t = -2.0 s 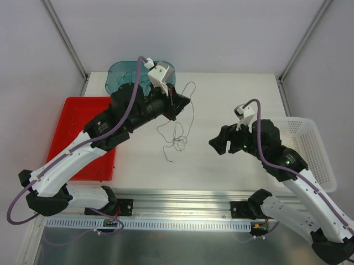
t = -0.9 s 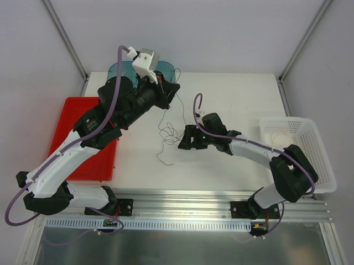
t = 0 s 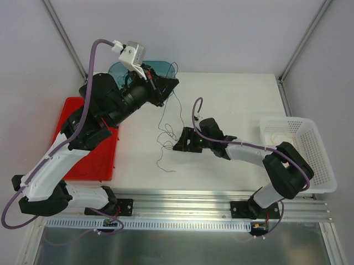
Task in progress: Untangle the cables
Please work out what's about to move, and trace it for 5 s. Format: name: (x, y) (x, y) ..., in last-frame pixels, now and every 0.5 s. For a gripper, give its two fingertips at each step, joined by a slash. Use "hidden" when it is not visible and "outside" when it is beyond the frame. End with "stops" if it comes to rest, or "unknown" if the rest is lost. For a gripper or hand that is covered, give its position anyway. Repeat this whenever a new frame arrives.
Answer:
thin black cable: (169, 127) (171, 125) (173, 129) (174, 129) (173, 127) (176, 126) (179, 125) (181, 124) (177, 121) (159, 107) (150, 115)
robot's left gripper: (177, 79)/(178, 79) (182, 80)/(183, 80) (185, 79)/(185, 79) (182, 75)/(183, 75) (186, 77)/(187, 77) (192, 76)/(192, 76) (193, 76)/(194, 77) (195, 77)/(195, 77) (188, 69)/(189, 69) (159, 23)/(160, 23) outside
robot's right gripper: (174, 148)/(183, 149) (173, 147)/(182, 148) (175, 149)/(177, 149) (177, 152)/(177, 152) (177, 148)/(179, 148) (175, 146)/(178, 146) (178, 144)/(182, 145) (181, 143)/(184, 144) (188, 141)/(193, 143) (204, 142)/(219, 140) (213, 148)/(230, 145)

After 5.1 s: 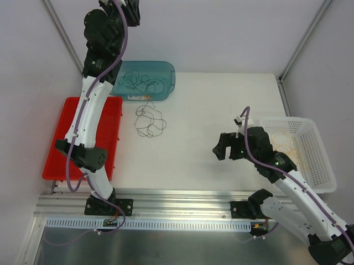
thin black cable: (149, 120) (149, 120) (149, 120) (150, 123) (148, 110) (140, 63) (141, 63) (146, 83) stops
robot's left gripper: outside (136, 93)/(155, 90) (137, 113)/(154, 108) (139, 118)/(149, 114) (143, 115)/(143, 115) (125, 43)/(126, 42) (130, 39)/(131, 38) (126, 71)/(143, 67) (103, 72)/(125, 67) (66, 144)/(91, 139) (65, 175)/(89, 169)
robot's right gripper: (214, 150)/(231, 146) (212, 153)/(229, 150) (213, 156)/(230, 153) (214, 157)/(231, 154) (214, 158)/(231, 155) (216, 158)/(233, 156) (218, 158)/(235, 156) (217, 159)/(235, 156) (227, 141)/(247, 138) (261, 143)/(285, 141) (278, 167)/(301, 167)

